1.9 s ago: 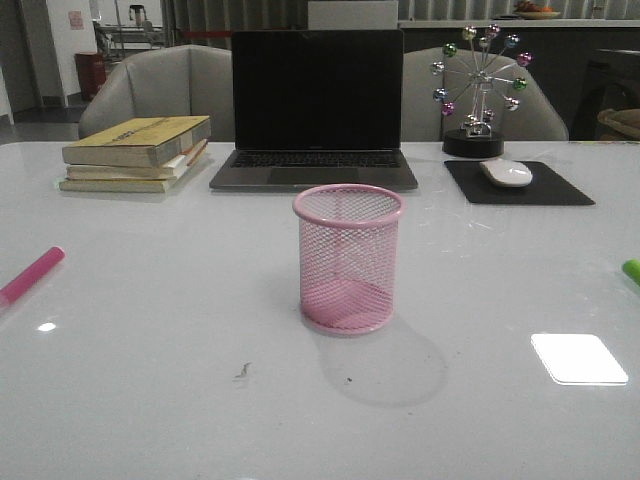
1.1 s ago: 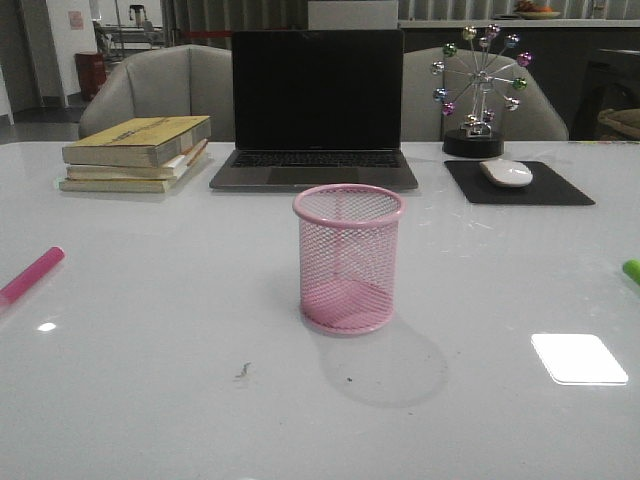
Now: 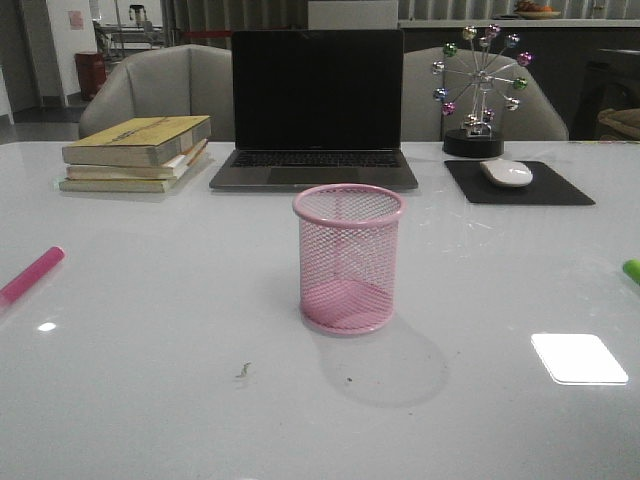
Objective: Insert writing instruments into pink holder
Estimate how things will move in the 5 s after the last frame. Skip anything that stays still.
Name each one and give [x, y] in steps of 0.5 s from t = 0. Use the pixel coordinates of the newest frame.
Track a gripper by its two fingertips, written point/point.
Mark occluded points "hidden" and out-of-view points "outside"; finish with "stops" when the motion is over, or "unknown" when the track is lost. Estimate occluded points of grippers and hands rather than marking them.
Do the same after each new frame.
green highlighter pen: [633, 271] [633, 271] [633, 271] [633, 271] [633, 271] [605, 241] [538, 170] [426, 96] [365, 167] [341, 227] [338, 239]
robot's right gripper: outside outside outside outside [621, 269]/outside [627, 276]/outside [569, 181]/[599, 181] [400, 19]/[431, 20] [341, 96]/[370, 95] [354, 94]/[401, 89] [583, 108]/[637, 94]

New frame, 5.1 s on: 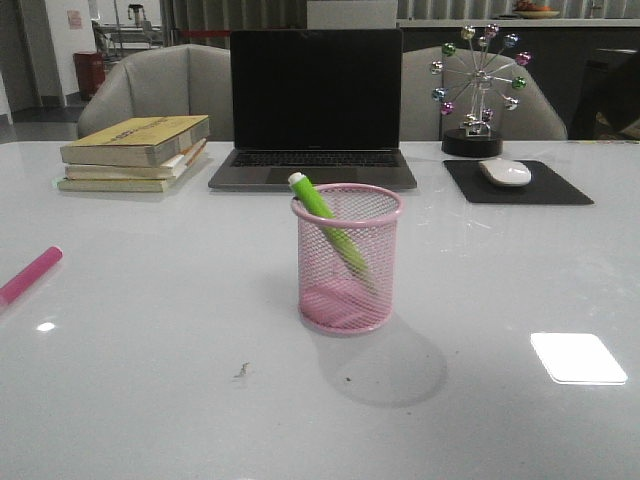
pink highlighter pen: [26, 280] [26, 280] [26, 280] [26, 280] [26, 280] [25, 279] [18, 274] [80, 126] [260, 80] [349, 105] [362, 197]
robot's left gripper: outside outside outside outside/[52, 255] [21, 262]/[72, 266] [33, 267]/[72, 269] [38, 260]/[59, 261] [77, 48]/[99, 47] outside [360, 69]/[383, 69] [354, 102]/[397, 105]
robot's right gripper: [621, 108]/outside outside stops

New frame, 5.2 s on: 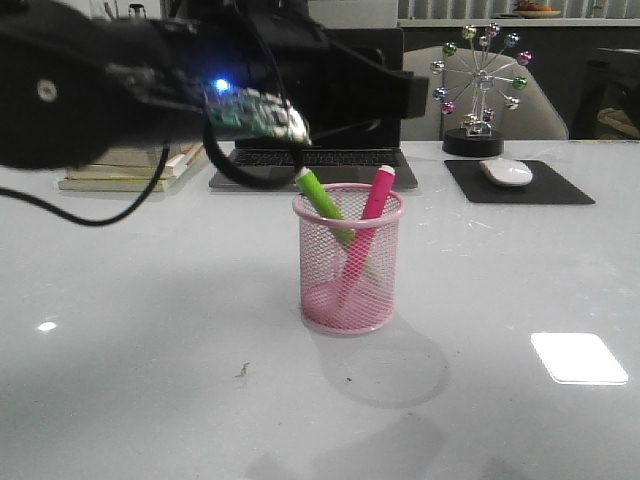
robot's left gripper: [355, 83]/[400, 87] outside outside outside outside outside outside outside outside stops

